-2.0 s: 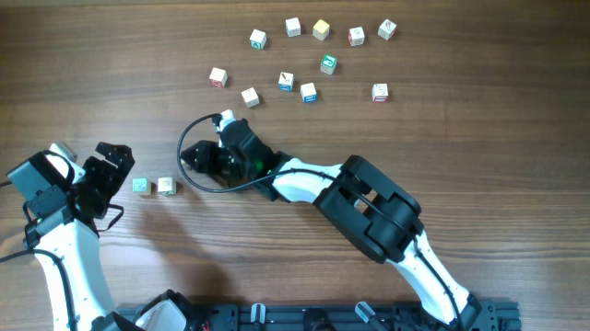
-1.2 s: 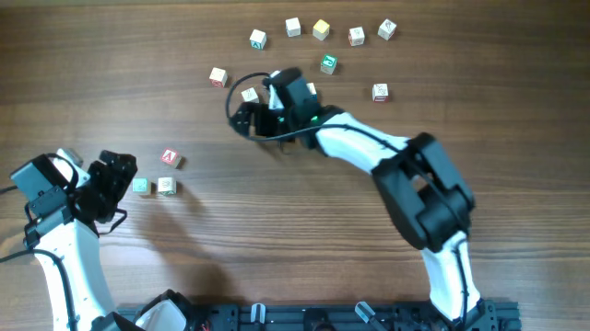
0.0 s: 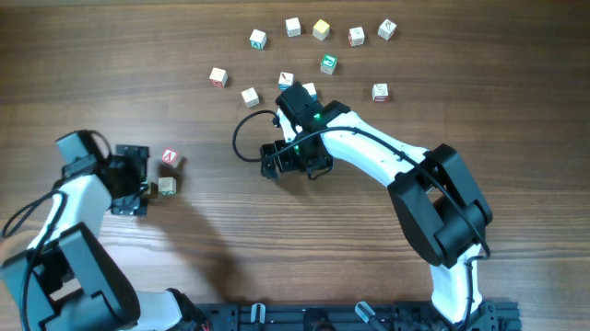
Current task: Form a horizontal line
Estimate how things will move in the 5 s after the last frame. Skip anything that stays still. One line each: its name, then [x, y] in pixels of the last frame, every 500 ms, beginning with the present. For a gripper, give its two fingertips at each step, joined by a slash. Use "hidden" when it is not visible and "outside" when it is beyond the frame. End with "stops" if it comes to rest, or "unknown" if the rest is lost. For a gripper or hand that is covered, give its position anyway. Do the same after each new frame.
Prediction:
robot's left gripper: [148, 197]/[150, 156] [149, 188]/[152, 153] [144, 180]/[148, 146] [162, 170]/[167, 143] [160, 172]/[168, 135] [133, 178]/[159, 146] [150, 188]/[188, 172] [168, 192]/[183, 187] [162, 183]/[172, 180] [153, 160]/[163, 157] [149, 155]/[163, 151]

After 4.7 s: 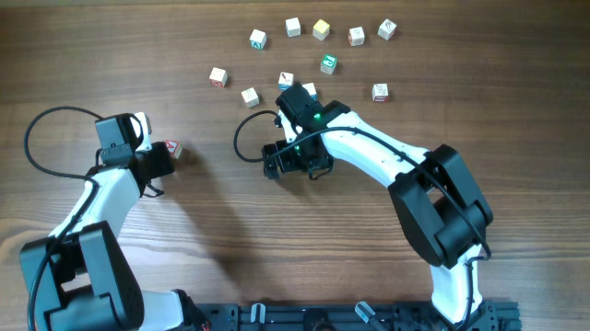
robot's left gripper: [152, 159]/[163, 156] [147, 154]/[164, 150] [146, 157]/[166, 151] [118, 146]/[162, 135] [111, 186]/[145, 156] [115, 194]/[144, 162] [120, 180]/[132, 166] [122, 161]/[130, 152] [120, 146]/[129, 138] [124, 146]/[136, 139] [117, 142]/[137, 131]

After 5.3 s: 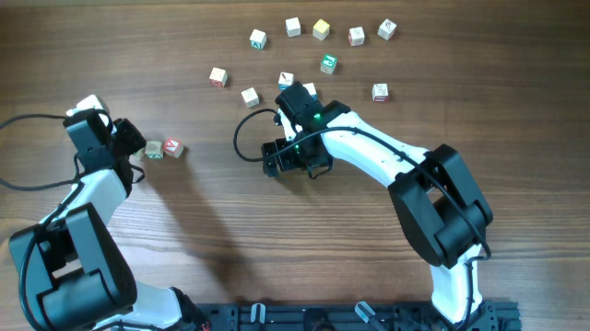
green-topped letter block: [328, 64] [328, 64] [328, 64] [328, 64] hidden [328, 64] hidden hidden hidden [218, 139] [206, 139]
robot's left gripper: [119, 129]/[123, 126] [116, 140]/[116, 140] [121, 148]/[121, 147] [106, 129]/[106, 129] [104, 118]/[123, 102] [117, 150]/[147, 125] [116, 158]/[147, 132] [98, 161]/[130, 133] [51, 194]/[73, 153] [72, 199]/[91, 157] [86, 204]/[101, 162]
robot's right gripper: [266, 170]/[303, 162] [266, 168]/[303, 161] [266, 168]/[303, 160] [267, 168]/[304, 161] [285, 75]/[327, 70] [309, 44]/[348, 46] [316, 58]/[339, 64] [318, 62]/[328, 64] [252, 92]/[262, 93] [207, 142]/[218, 138] [200, 131]/[210, 130]

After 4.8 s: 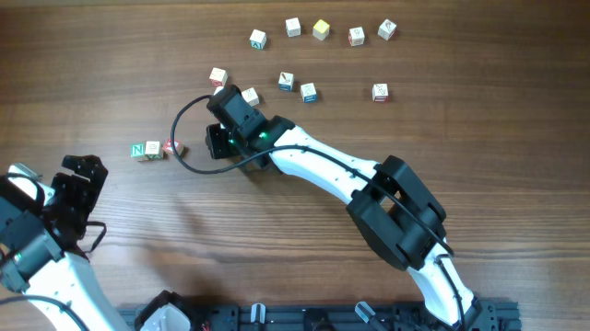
green-topped letter block: [212, 142] [196, 135] [197, 141] [197, 146] stops
robot's left gripper: [80, 201]/[97, 159] [92, 206]/[105, 164] [87, 206]/[101, 164] [88, 208]/[102, 165] stops
robot's right gripper: [208, 140]/[219, 137] [193, 134]/[203, 133] [194, 145]/[204, 146] [192, 144]/[209, 144] [205, 122]/[232, 124] [278, 43]/[315, 48] [264, 67]/[298, 68] [263, 79]/[294, 84] [273, 76]/[293, 78] [276, 81]/[286, 81] [254, 83]/[265, 84]

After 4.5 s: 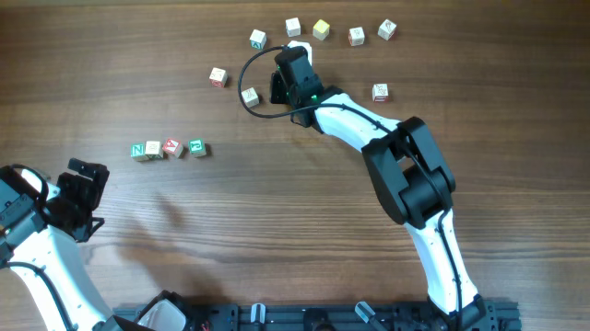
robot's right gripper: [276, 81]/[286, 81] [254, 83]/[265, 84] [204, 129]/[216, 127] [212, 137]/[223, 136] [211, 138]/[222, 140] [208, 141]/[219, 143] [198, 144]/[209, 145] [193, 145]/[212, 146] [189, 144]/[218, 146] [211, 105]/[227, 107] [240, 138]/[241, 138]

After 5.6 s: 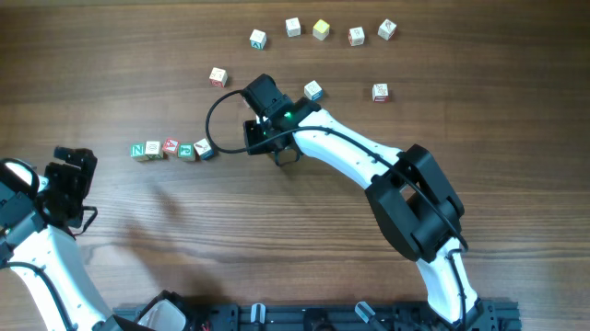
robot's left gripper: [78, 194]/[89, 152] [89, 132]/[92, 102] [158, 137]/[160, 112] [164, 127]/[187, 107] [107, 147]/[139, 115] [82, 144]/[92, 131] [88, 141]/[88, 141] [108, 153]/[108, 153] [109, 155]/[109, 155] [122, 152]/[122, 152] [128, 149]/[128, 149]
robot's right gripper: [256, 142]/[256, 142] [260, 146]/[261, 146] [288, 171]/[289, 171] [296, 177]/[297, 177] [275, 153]/[275, 153] [254, 130]/[254, 130] [250, 124]/[251, 124] [230, 127]/[230, 127] [220, 142]/[221, 142] [212, 151]/[212, 151] [209, 153]/[210, 153]

